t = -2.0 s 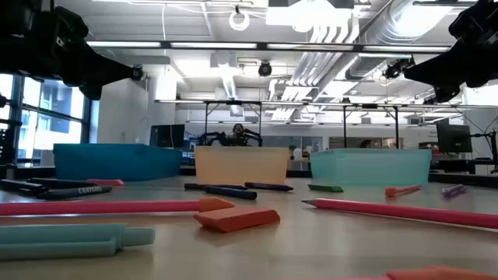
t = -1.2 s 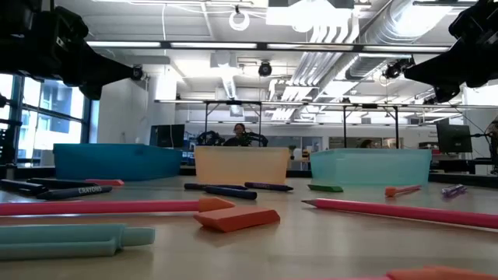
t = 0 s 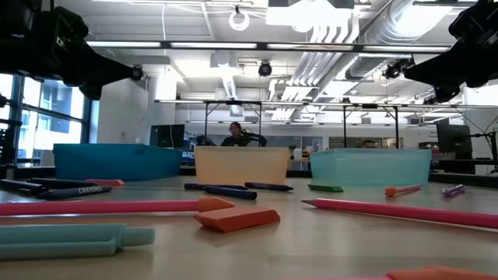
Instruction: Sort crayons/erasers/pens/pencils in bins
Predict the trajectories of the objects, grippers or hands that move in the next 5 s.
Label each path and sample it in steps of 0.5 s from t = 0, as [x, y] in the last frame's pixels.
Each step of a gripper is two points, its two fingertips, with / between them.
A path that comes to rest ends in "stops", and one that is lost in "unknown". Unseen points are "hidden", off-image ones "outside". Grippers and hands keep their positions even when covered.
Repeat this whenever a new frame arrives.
robot's left gripper: [134, 74]/[134, 73] [134, 74]/[134, 73] [135, 73]/[135, 73] [135, 74]/[135, 74] [136, 63]/[136, 63] [136, 50]/[136, 50] [137, 63]/[137, 55] [133, 50]/[132, 34] [141, 19]/[142, 4] [144, 35]/[145, 23] [131, 81]/[128, 68]
robot's right gripper: [404, 75]/[404, 75] [404, 75]/[404, 75] [404, 75]/[404, 75] [404, 75]/[404, 75] [404, 75]/[404, 75] [403, 69]/[403, 69] [400, 67]/[400, 67] [398, 66]/[398, 66] [397, 51]/[397, 51] stops

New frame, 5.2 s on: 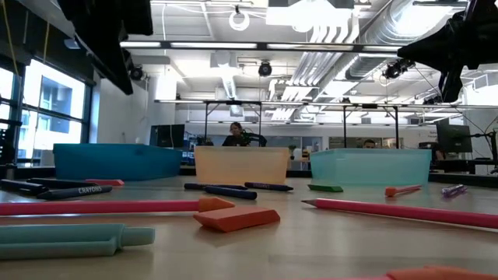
pink eraser: [105, 183] [105, 183] [105, 183] [105, 183] [105, 183] [106, 183] [107, 182] [113, 179] [119, 176] [146, 142] [186, 88]
robot's left gripper: [131, 95]/[127, 85] [115, 136]/[110, 129] [106, 155]/[99, 154] [110, 175]/[104, 177] [106, 186]/[99, 189] [104, 188]/[99, 190] [104, 188]/[100, 189] [106, 184]/[102, 185] [111, 183]/[107, 182] [164, 145]/[163, 142] [187, 89]/[188, 87]

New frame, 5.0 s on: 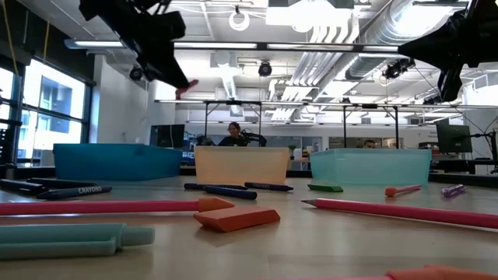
robot's left gripper: [187, 89]/[188, 87] [152, 100]/[154, 101] [135, 131]/[138, 131] [131, 151]/[134, 152] [130, 154]/[135, 155] [127, 154]/[137, 155] [149, 119]/[158, 118] [170, 98]/[177, 93] [159, 98]/[166, 93] [148, 78]/[154, 70] [147, 75]/[152, 68]
robot's right gripper: [397, 50]/[397, 50] [396, 53]/[396, 53] [398, 45]/[398, 45] [398, 29]/[398, 29] [384, 16]/[384, 16] [397, 40]/[397, 40] [398, 51]/[397, 59] [391, 59]/[386, 66] [395, 94]/[382, 97] [394, 141]/[378, 143] [400, 177]/[382, 177]

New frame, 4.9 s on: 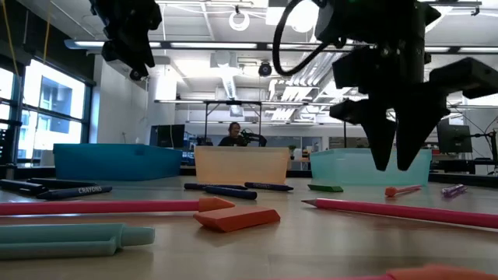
pink pencil with orange eraser cap: [403, 190] [404, 190] [413, 190] [419, 187] [407, 168] [368, 142] [347, 126] [338, 115] [351, 118] [360, 135] [364, 152]
robot's left gripper: [147, 75]/[152, 68] [147, 75]/[152, 68] [147, 75]/[152, 68] [147, 75]/[153, 68] [147, 75]/[152, 68] [148, 75]/[152, 68] [148, 75]/[152, 68] [148, 75]/[152, 68] [157, 71]/[162, 64] [160, 69]/[166, 64] [160, 70]/[166, 64]
robot's right gripper: [401, 171]/[383, 171] [402, 199]/[384, 197] [394, 202]/[391, 202] [388, 193]/[387, 192] [363, 164]/[363, 164] [315, 123]/[315, 123] [296, 110]/[296, 110] [297, 102]/[297, 102] [315, 106]/[316, 106] [322, 127]/[323, 127] [331, 145]/[332, 145]

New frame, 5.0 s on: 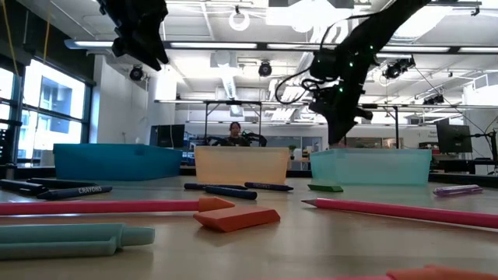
robot's left gripper: [160, 70]/[166, 64] [162, 68]/[170, 62] [166, 66]/[173, 60] [164, 67]/[173, 60] [156, 76]/[169, 67] [140, 80]/[157, 68] [99, 102]/[120, 92] [75, 134]/[101, 129] [75, 176]/[103, 176] [71, 198]/[98, 203] [78, 203]/[94, 206]
robot's right gripper: [331, 145]/[332, 145] [332, 156]/[332, 156] [330, 156]/[336, 156] [326, 145]/[333, 145] [319, 123]/[325, 124] [317, 119]/[324, 120] [313, 118]/[319, 119] [313, 117]/[319, 119] [316, 118]/[321, 120] stops

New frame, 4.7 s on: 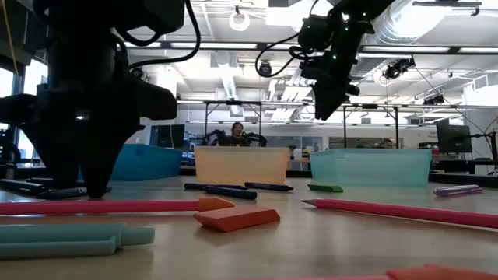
dark blue crayon: [75, 192] [81, 192] [88, 192] [105, 177] [169, 136] [230, 117] [234, 125] [235, 127] [237, 129] hidden hidden
robot's left gripper: [71, 202]/[96, 206] [84, 204]/[96, 206] [92, 205]/[95, 206] [106, 190]/[107, 190] [178, 136]/[179, 136] [237, 118]/[237, 118] [236, 119]/[237, 119] [234, 130]/[235, 130] [232, 126]/[233, 125] [234, 151]/[235, 151] [233, 155]/[238, 153]
robot's right gripper: [317, 119]/[322, 120] [317, 119]/[323, 120] [317, 119]/[323, 120] [317, 119]/[323, 120] [318, 115]/[323, 116] [320, 91]/[326, 93] [316, 86]/[322, 88] [304, 80]/[310, 81] [306, 84]/[312, 86] [306, 84]/[312, 87] [309, 87]/[315, 89]

